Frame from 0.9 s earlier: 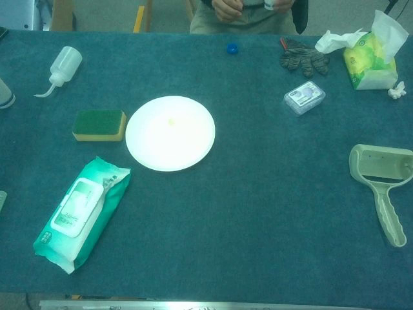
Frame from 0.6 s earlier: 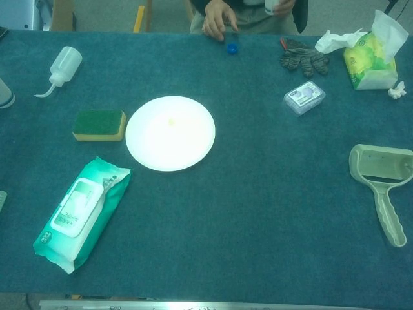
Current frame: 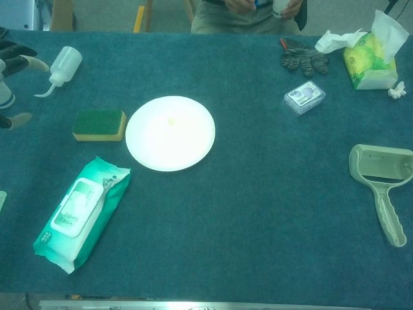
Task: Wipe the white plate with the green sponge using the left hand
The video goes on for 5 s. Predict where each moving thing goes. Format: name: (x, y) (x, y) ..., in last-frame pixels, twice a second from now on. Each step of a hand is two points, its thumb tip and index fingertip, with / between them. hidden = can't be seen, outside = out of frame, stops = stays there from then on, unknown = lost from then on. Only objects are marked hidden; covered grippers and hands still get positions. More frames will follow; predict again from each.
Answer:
green and yellow sponge: (99, 125) (99, 125) (99, 125) (99, 125) (98, 124) (114, 112) (132, 113) (145, 116) (155, 118) (148, 112) (148, 111)
white paper cup: (281, 6) (278, 4) (275, 3) (273, 3) stops
robot hand: (31, 116)/(48, 69) (64, 131)/(84, 93) (76, 140)/(95, 104) (79, 141)/(94, 108) (79, 138)/(92, 107) (90, 123)/(110, 93) (107, 121)/(131, 92) (121, 120)/(146, 94) (132, 121)/(158, 97) (126, 115)/(152, 91) (126, 114)/(152, 91)
human hand on the right: (288, 1)/(286, 7) (284, 0)/(281, 7) (284, 0)/(279, 8) (284, 0)/(280, 8) (280, 0)/(280, 9) (276, 2)/(281, 9) stops

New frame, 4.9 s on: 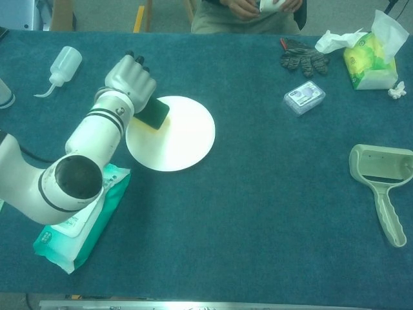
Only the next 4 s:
green and yellow sponge: (145, 110) (159, 114) (142, 109) (152, 111) (150, 116) (119, 106) (95, 105) (86, 114) (85, 116)
blue bottle cap: hidden hidden (259, 6) (258, 21) hidden hidden hidden hidden hidden
white paper cup: (272, 3) (271, 3) (273, 5) (279, 16) (270, 32) (264, 33) (259, 34) (252, 35) (247, 36)
robot hand: (123, 114)/(148, 90) (138, 118)/(164, 94) (121, 112)/(146, 88) (130, 114)/(156, 90) (128, 119)/(154, 95) (94, 112)/(118, 84) (68, 113)/(94, 76) (62, 111)/(85, 63) (65, 96)/(79, 47)
human hand on the left: (258, 6)/(259, 12) (257, 6)/(259, 12) (258, 5)/(259, 11) (257, 17)/(257, 24) (237, 30)/(236, 36) (237, 31)/(234, 37) (235, 31)/(232, 37) (229, 31)/(226, 37) (225, 30)/(223, 36)
human hand on the right: (274, 2)/(280, 8) (273, 3)/(279, 8) (284, 1)/(279, 9) (291, 8)/(286, 24) (277, 21)/(281, 33) (273, 23)/(276, 34) (267, 25)/(270, 34) (260, 28)/(263, 35) (255, 29)/(259, 36)

